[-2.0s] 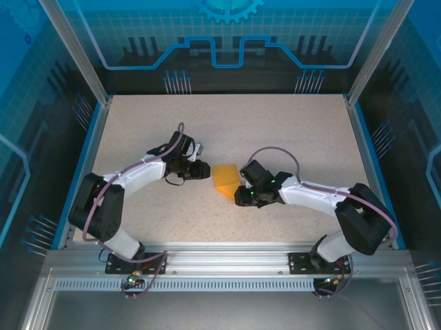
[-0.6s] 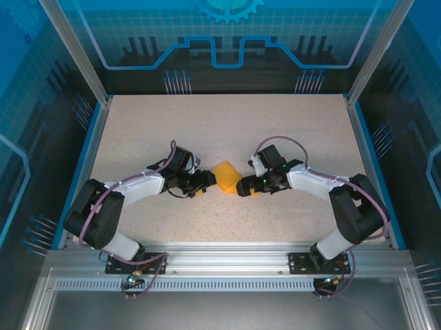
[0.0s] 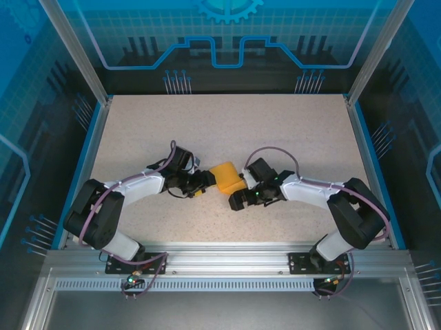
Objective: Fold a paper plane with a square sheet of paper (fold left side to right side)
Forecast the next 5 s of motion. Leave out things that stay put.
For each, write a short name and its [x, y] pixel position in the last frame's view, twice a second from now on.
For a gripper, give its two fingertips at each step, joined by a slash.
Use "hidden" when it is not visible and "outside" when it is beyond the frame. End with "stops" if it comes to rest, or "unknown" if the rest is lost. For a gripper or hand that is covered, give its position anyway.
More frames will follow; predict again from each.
robot's left gripper: [205, 191]/[215, 185] [206, 191]/[217, 185] [214, 190]/[224, 185] [215, 190]/[225, 185] [213, 191]/[225, 185] [218, 185]/[225, 181] [221, 182]/[226, 179] [217, 184]/[225, 180] [201, 178]/[214, 170] [203, 181]/[211, 175] [215, 190]/[223, 185]
robot's right gripper: [233, 205]/[252, 199] [232, 211]/[252, 205] [238, 200]/[248, 195] [229, 203]/[241, 196] [228, 201]/[241, 194] [230, 202]/[243, 194] [230, 199]/[241, 192] [234, 195]/[236, 193] [230, 194]/[230, 194] [235, 201]/[235, 201] [234, 200]/[234, 200]

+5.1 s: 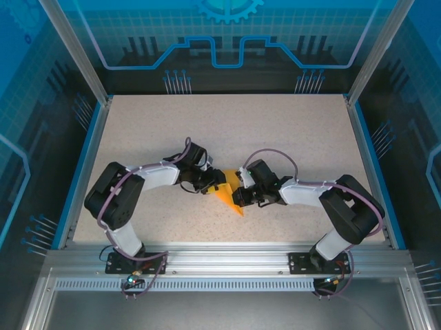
robot's left gripper: [217, 189]/[225, 184] [220, 189]/[229, 184] [221, 189]/[231, 183] [221, 189]/[231, 183] [221, 189]/[231, 183] [221, 189]/[231, 183] [221, 189]/[231, 183] [221, 189]/[231, 183] [221, 189]/[231, 183] [216, 189]/[227, 183] [226, 181]/[231, 180]
robot's right gripper: [233, 200]/[233, 200] [232, 200]/[233, 200] [230, 200]/[235, 199] [236, 191]/[243, 191] [232, 194]/[237, 194] stops

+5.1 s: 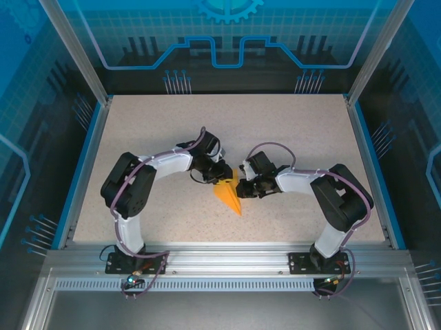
robot's right gripper: [238, 194]/[239, 194] [238, 194]/[239, 194] [238, 194]/[239, 194] [240, 192]/[244, 191] [233, 193]/[238, 193] [231, 201]/[234, 201] [233, 204]/[235, 204] [235, 206]/[237, 206] [236, 208]/[238, 208] [237, 211]/[239, 211] [239, 214]/[240, 214]

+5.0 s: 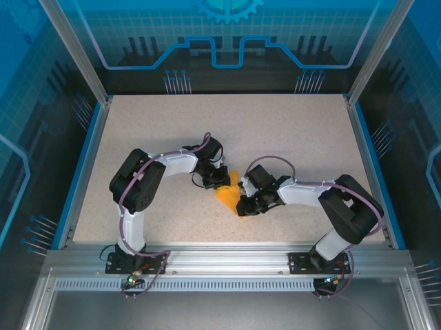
robot's left gripper: [226, 187]/[228, 187] [226, 187]/[228, 187] [227, 187]/[228, 187] [226, 187]/[228, 187] [225, 181]/[228, 180] [233, 194]/[234, 193] [232, 195]/[234, 195] [231, 194]/[232, 194] [228, 187]/[229, 186] [222, 177]/[223, 176] [214, 167]/[218, 166]
robot's right gripper: [239, 214]/[240, 214] [243, 221]/[244, 220] [238, 205]/[239, 205] stops

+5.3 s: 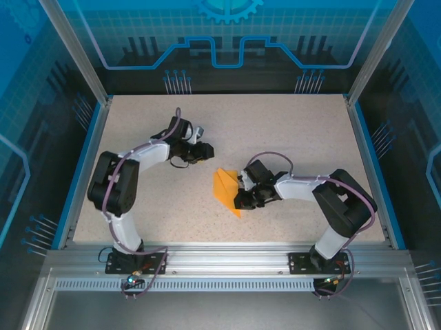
orange folded paper: [227, 190] [229, 189] [232, 188] [234, 187] [234, 181] [231, 170] [229, 162] [231, 163] [233, 163] [235, 169] [237, 177]
robot's left gripper: [207, 158]/[214, 156] [211, 183]/[220, 179] [219, 183]/[228, 178] [227, 181]/[235, 176] [232, 175]/[233, 175] [225, 157]/[225, 157] [224, 151]/[225, 151] [226, 152]/[226, 152] [222, 156]/[226, 155] [187, 150]/[200, 147] [167, 157]/[184, 151]
robot's right gripper: [236, 207]/[237, 207] [237, 195]/[245, 194] [243, 195]/[252, 194] [245, 191]/[256, 191] [251, 180]/[261, 188] [256, 175]/[263, 184] [246, 180]/[252, 187] [242, 172]/[243, 175] [244, 173]/[244, 173] [247, 172]/[247, 172] [247, 178]/[247, 177]

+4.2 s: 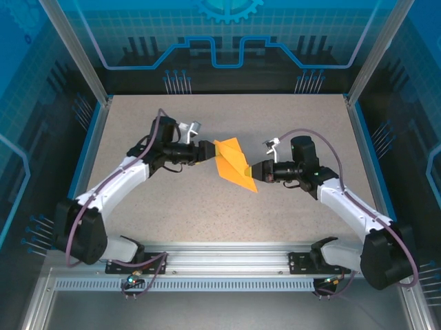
orange folded paper: [234, 164] [236, 172] [238, 180] [239, 184] [239, 184] [239, 184] [239, 185] [234, 189] [233, 193] stops
robot's left gripper: [210, 156]/[219, 153] [178, 153]/[194, 148] [166, 158]/[183, 151] [169, 162]/[186, 155] [189, 178]/[202, 170] [218, 184]/[230, 176] [229, 177]/[232, 175] [225, 179]/[225, 179] [225, 182]/[225, 182] [225, 182]/[225, 182] [223, 185]/[226, 184]
robot's right gripper: [246, 173]/[246, 173] [249, 171]/[249, 171] [246, 185]/[247, 184] [234, 206]/[241, 197] [234, 199]/[248, 189] [256, 186]/[269, 185] [254, 187]/[266, 187] [250, 181]/[259, 182] [241, 177]/[248, 178] [237, 177]/[242, 178] [242, 178]/[242, 178]

